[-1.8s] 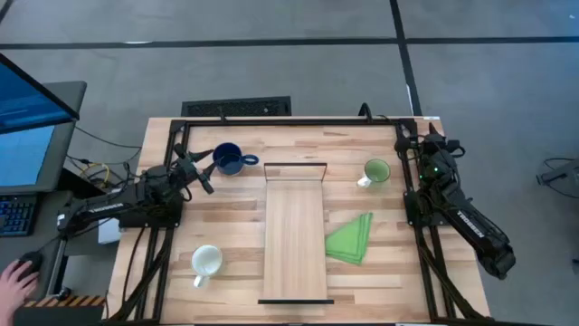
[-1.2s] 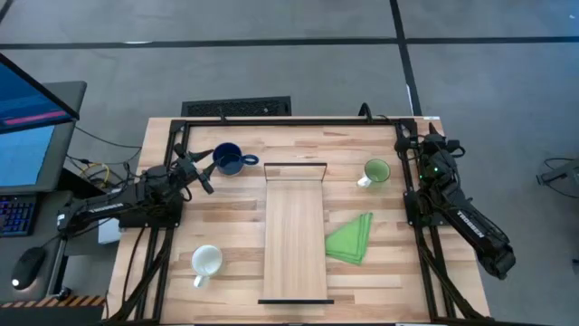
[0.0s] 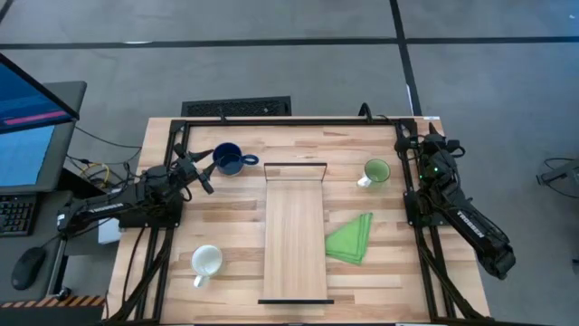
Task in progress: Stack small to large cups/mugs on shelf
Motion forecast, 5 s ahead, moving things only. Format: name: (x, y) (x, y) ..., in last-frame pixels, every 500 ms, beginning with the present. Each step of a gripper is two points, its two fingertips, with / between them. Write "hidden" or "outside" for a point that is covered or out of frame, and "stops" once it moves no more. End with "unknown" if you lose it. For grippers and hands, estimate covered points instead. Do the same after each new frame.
robot's left gripper: (215, 151)/(220, 158) (215, 151)/(220, 158) (215, 151)/(220, 158) (215, 151)/(220, 158) (215, 151)/(220, 158) (215, 151)/(220, 158) (218, 155)/(223, 162) (220, 157)/(224, 165) (215, 158)/(217, 168) (227, 162)/(231, 173) (222, 183)/(227, 193)

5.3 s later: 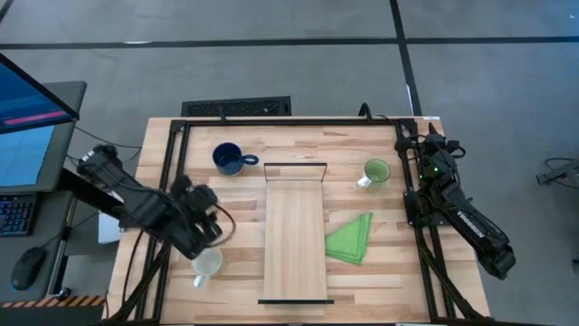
robot's left gripper: (215, 201)/(220, 210) (205, 234)/(210, 243) (193, 265)/(203, 270) (195, 289)/(205, 293) (195, 287)/(205, 291) (191, 279)/(201, 283) (193, 276)/(203, 280) (195, 276)/(204, 279) (194, 278)/(204, 281) stops

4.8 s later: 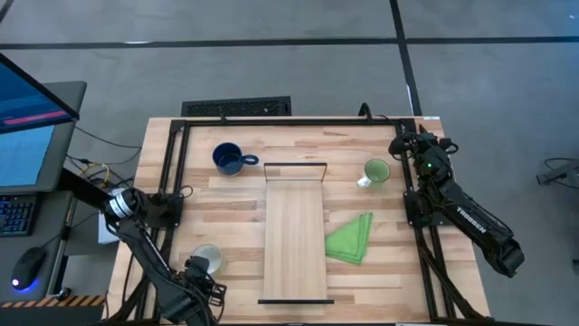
white mug: (207, 263) (207, 263) (206, 261) (207, 258) (209, 257) (211, 255) (231, 239) (257, 215) (284, 192) (294, 184) (295, 185)
robot's left gripper: (192, 281)/(202, 285) (193, 278)/(202, 281) (196, 278)/(199, 279) (199, 275)/(202, 276) (201, 274)/(203, 275) (203, 272)/(204, 272) (217, 253)/(219, 255) (243, 223)/(244, 225) (265, 198)/(266, 200) (278, 186)/(278, 188) (278, 189)/(278, 191)

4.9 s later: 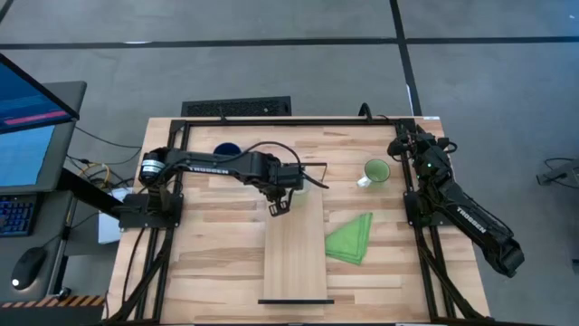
robot's left gripper: (278, 189)/(278, 190) (279, 190)/(279, 192) (276, 190)/(277, 195) (273, 188)/(273, 193) (273, 189)/(274, 195) (272, 183)/(273, 188) (270, 173)/(272, 179) (252, 160)/(255, 167) (234, 164)/(237, 170) (231, 170)/(233, 175) (232, 173)/(234, 179)

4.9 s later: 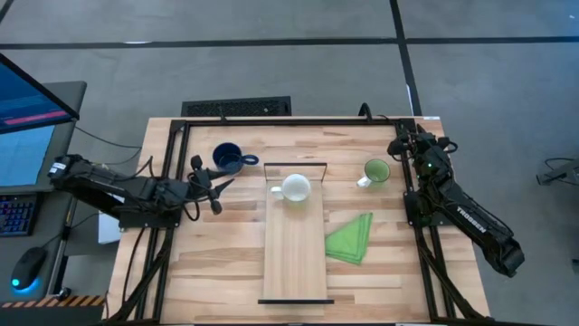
robot's right gripper: (404, 127)/(417, 125) (402, 122)/(414, 120) (395, 123)/(406, 118) (386, 129)/(395, 123) (387, 128)/(396, 122) (386, 127)/(395, 123) (384, 135)/(392, 131) (385, 154)/(395, 150) (382, 161)/(393, 157) (379, 166)/(390, 163) (378, 169)/(390, 165)

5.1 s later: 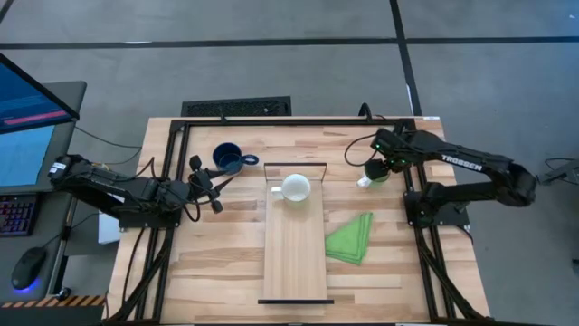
green and white mug: (375, 173) (375, 173) (375, 173) (374, 173) (373, 173) (370, 171) (365, 174) (350, 195) (332, 216) (318, 225) (305, 235)
robot's right gripper: (378, 170)/(390, 166) (377, 171)/(389, 167) (377, 170)/(386, 166) (380, 169)/(383, 168) (381, 168)/(381, 168) (380, 166)/(380, 166) (375, 166)/(375, 166) (360, 190)/(360, 190) (338, 206)/(338, 206) (321, 222)/(321, 222) (314, 234)/(314, 234)

